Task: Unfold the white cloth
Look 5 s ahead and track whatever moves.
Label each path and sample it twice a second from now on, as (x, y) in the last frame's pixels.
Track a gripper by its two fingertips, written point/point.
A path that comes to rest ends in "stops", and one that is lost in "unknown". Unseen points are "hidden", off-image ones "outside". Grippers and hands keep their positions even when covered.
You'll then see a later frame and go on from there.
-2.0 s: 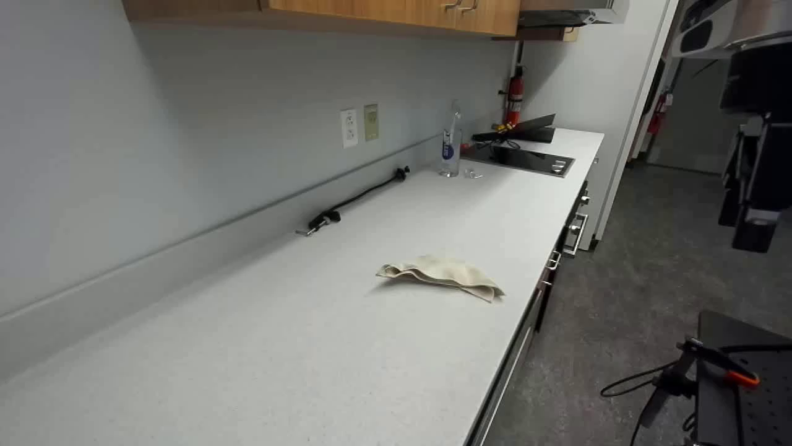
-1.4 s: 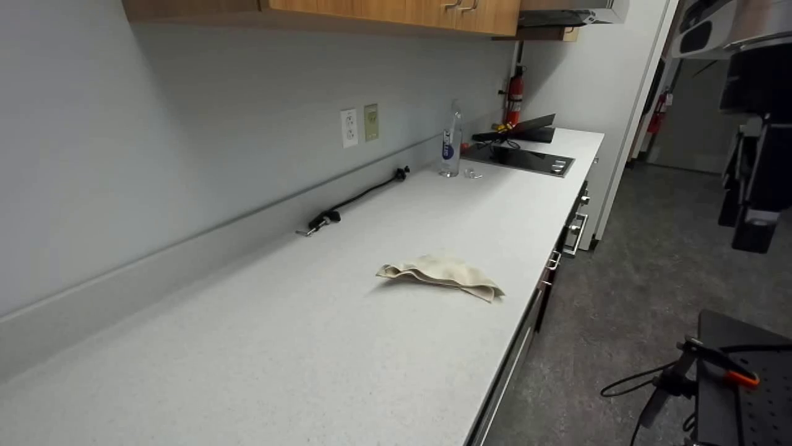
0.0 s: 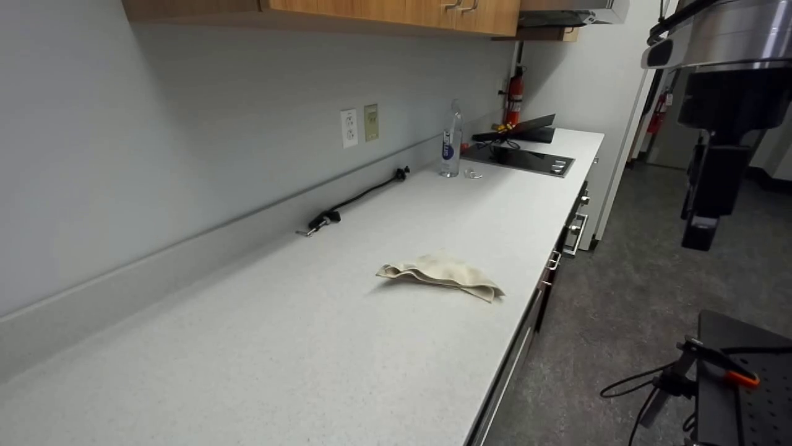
gripper: (692, 217)/(694, 244) (601, 206)/(592, 234) (571, 204)/(560, 233) (562, 214)/(553, 242) (503, 232)/(497, 260) (468, 233)/(461, 260) (478, 240)/(473, 268) (460, 249)/(459, 278) (416, 250)/(413, 279) (395, 253)/(392, 282) (390, 263)/(389, 278)

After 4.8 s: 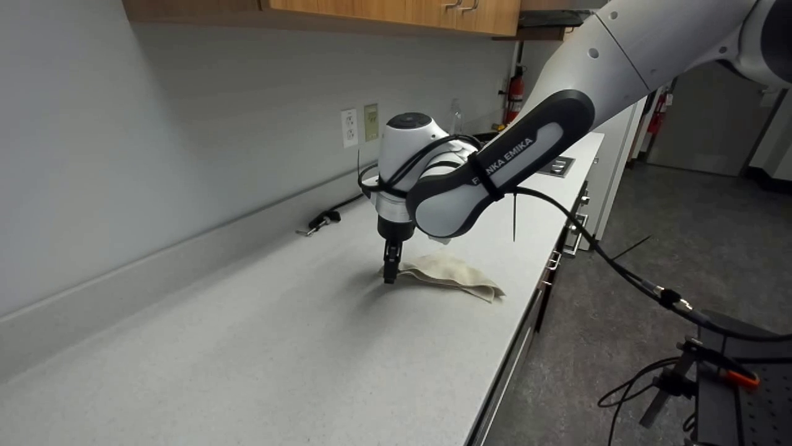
white cloth: (443, 275) (443, 275) (444, 272) (445, 269) (452, 267) (463, 266) (471, 265) stops
gripper: (392, 259)/(389, 281) (385, 266)/(385, 271) (386, 248)/(386, 248) (428, 225)/(428, 226) (474, 206)/(474, 207) (508, 194)/(508, 199) (508, 194)/(506, 219) (493, 224)/(491, 258) (505, 254)/(512, 286) (510, 253)/(518, 283) (500, 266)/(507, 295)

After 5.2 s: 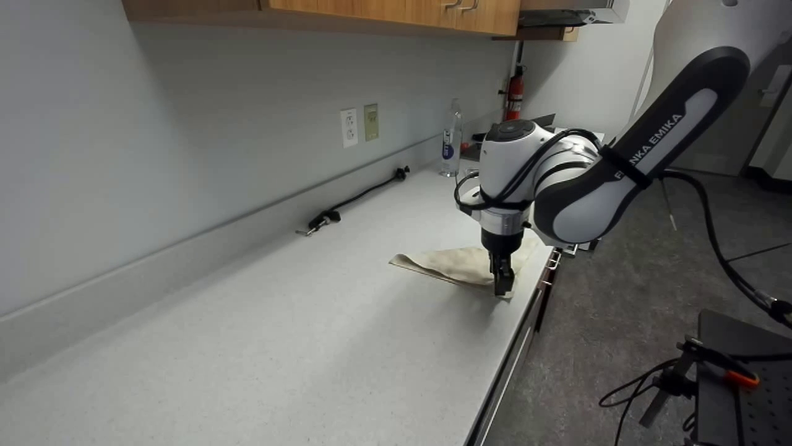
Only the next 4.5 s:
gripper: (494, 271)/(499, 293) (488, 272)/(489, 276) (477, 230)/(477, 231) (461, 200)/(461, 201) (454, 190)/(454, 191) (455, 180)/(456, 197) (453, 177)/(454, 209) (443, 207)/(440, 238) (431, 223)/(427, 251) (426, 231)/(423, 258)

